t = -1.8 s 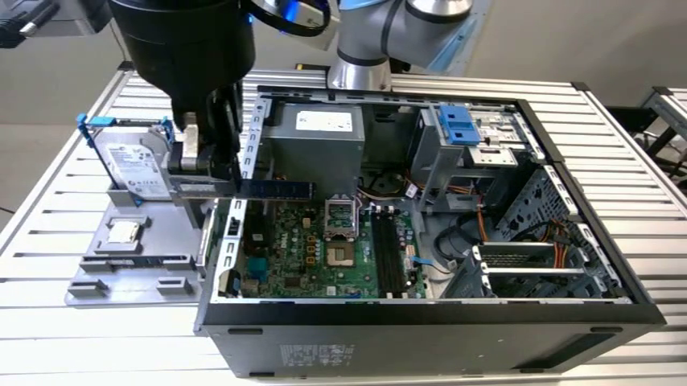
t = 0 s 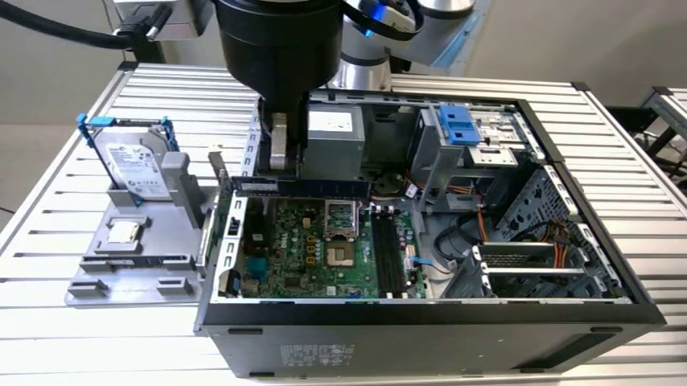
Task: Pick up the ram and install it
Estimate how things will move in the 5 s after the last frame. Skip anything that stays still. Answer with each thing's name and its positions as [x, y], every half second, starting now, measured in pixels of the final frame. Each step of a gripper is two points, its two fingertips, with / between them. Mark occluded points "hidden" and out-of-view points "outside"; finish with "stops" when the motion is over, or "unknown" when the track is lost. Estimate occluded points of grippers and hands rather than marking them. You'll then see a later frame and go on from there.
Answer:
blue RAM stick: [302, 189] [315, 188] [329, 187] [342, 187] [358, 187] [372, 186] [386, 186] [400, 185] [415, 185] [427, 184] [439, 183]
gripper: [291, 184]/[291, 184] [304, 184]/[304, 184] [318, 183]/[318, 183] [332, 183]/[332, 183] [345, 182]/[345, 182] [359, 182]/[359, 182] [372, 182]/[372, 182] [385, 181]/[385, 181] [398, 181]/[398, 181] [411, 180]/[411, 180] [425, 180]/[425, 180]

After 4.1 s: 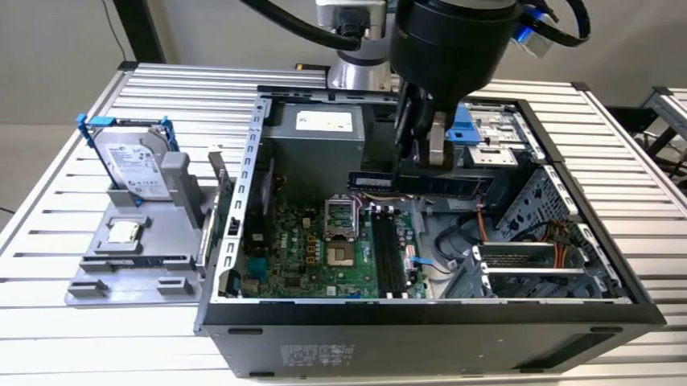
blue RAM stick: [418, 184] [430, 184] [440, 183] [449, 182] [449, 182] [448, 180] [446, 173] [443, 166] [441, 160] [439, 153] [437, 146]
gripper: [401, 181]/[401, 181] [414, 180]/[414, 180] [427, 180]/[427, 180] [434, 180]/[434, 180] [434, 180]/[434, 180] [433, 177]/[433, 177] [431, 170]/[431, 170] [429, 163]/[429, 163] [427, 156]/[427, 156] [425, 149]/[425, 149] [423, 143]/[423, 143]

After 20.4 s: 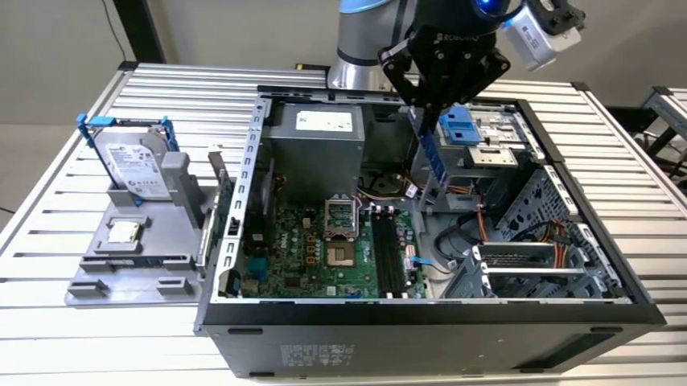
blue RAM stick: [428, 146] [427, 147] [426, 147] [426, 148] [425, 149] [425, 151] [424, 153] [424, 154] [423, 154] stops

